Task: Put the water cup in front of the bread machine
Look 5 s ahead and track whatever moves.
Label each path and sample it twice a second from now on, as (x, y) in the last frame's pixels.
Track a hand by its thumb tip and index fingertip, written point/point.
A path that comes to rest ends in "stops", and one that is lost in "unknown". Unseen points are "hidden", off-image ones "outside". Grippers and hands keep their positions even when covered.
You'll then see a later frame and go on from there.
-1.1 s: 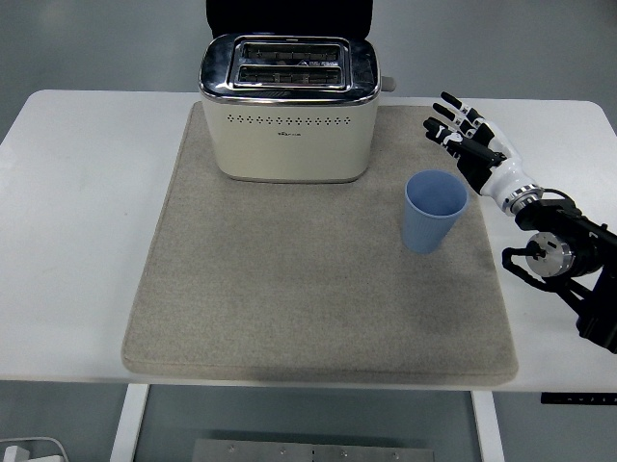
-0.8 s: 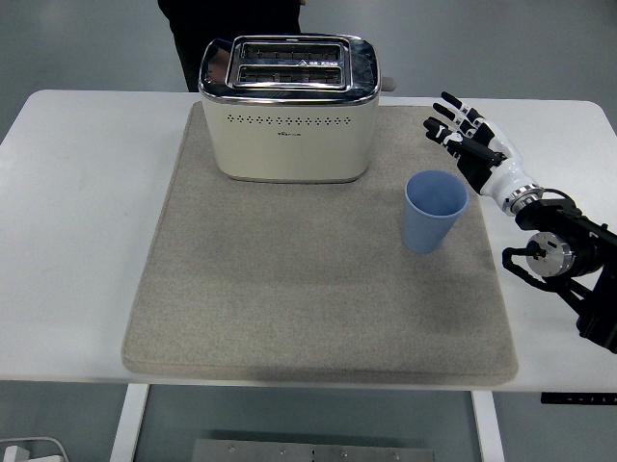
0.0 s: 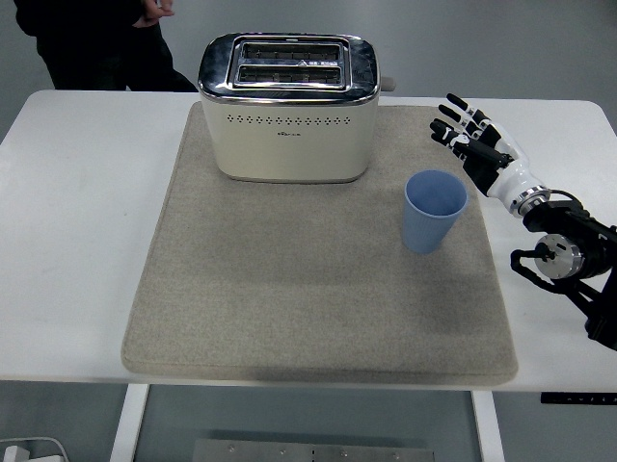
blue plastic cup: (433, 210) (433, 210) (433, 210) (433, 210) (433, 210) (433, 210) (433, 210) (433, 210) (430, 208) (423, 196) (357, 198)
black and white robot hand: (431, 124)/(447, 95) (500, 147)/(507, 113) (532, 172)/(532, 132) (503, 209)/(502, 160) (475, 232)/(477, 177) (454, 237)/(460, 180) (434, 236)/(442, 180) (419, 233)/(429, 183) (405, 223)/(419, 189) (397, 210)/(414, 178) (332, 211)/(347, 178)

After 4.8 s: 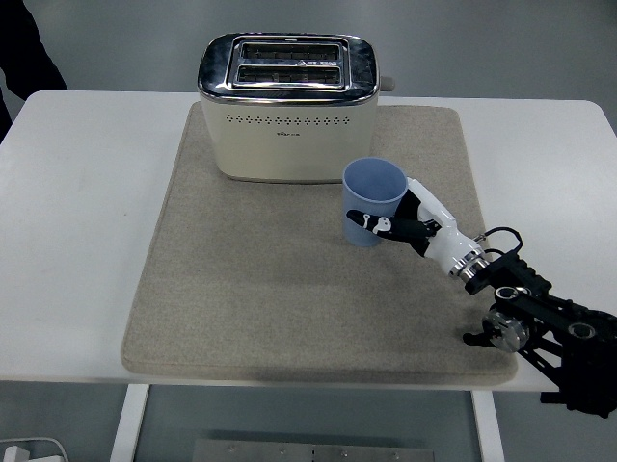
blue plastic cup: (372, 200) (334, 195) (315, 192) (314, 194) (314, 191) (308, 195) (307, 195) (314, 196) stops
black and white robot hand: (347, 214)/(362, 181) (309, 206)/(321, 174) (290, 204)/(301, 172) (290, 205)/(300, 173) (289, 206)/(299, 169) (286, 204)/(297, 152) (294, 206)/(305, 150) (317, 210)/(327, 155) (338, 211)/(348, 159) (375, 204)/(383, 152) (434, 162)/(449, 118)

